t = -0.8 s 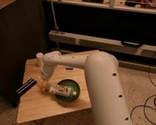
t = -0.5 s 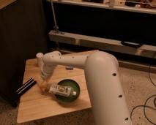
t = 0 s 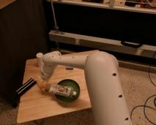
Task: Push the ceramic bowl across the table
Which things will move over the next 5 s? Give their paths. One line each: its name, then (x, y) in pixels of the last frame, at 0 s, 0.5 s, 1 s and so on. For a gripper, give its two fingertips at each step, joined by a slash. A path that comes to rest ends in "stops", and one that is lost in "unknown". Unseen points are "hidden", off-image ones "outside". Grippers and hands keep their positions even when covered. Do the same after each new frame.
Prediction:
green ceramic bowl: (67, 91) (67, 91) (67, 91) (67, 91) (67, 91) (67, 91) (67, 91) (67, 91) (67, 91) (67, 91) (63, 90)
white drink carton: (62, 90) (62, 90) (62, 90) (62, 90) (62, 90) (62, 90) (62, 90) (62, 90) (62, 90) (61, 90) (58, 90)
robot's right gripper: (37, 85)/(46, 80) (37, 85)/(46, 80) (37, 85)/(46, 80) (43, 80)/(51, 76) (62, 74)/(70, 71) (78, 79)/(80, 79) (75, 90)/(77, 90) (77, 94)/(79, 94) (83, 96)/(84, 96) (80, 93)/(82, 93) (77, 90)/(78, 90)

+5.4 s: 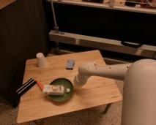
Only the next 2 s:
green ceramic bowl: (61, 90) (55, 91) (48, 94) (44, 97) (42, 99)
white drink carton: (55, 90) (50, 92) (43, 96) (38, 100) (36, 102)
orange toy carrot: (41, 87) (39, 86) (37, 86) stops
robot's right gripper: (73, 85)/(74, 85) (67, 81)/(68, 81) (58, 82)/(59, 81) (51, 83)/(52, 83) (49, 85)/(50, 85)

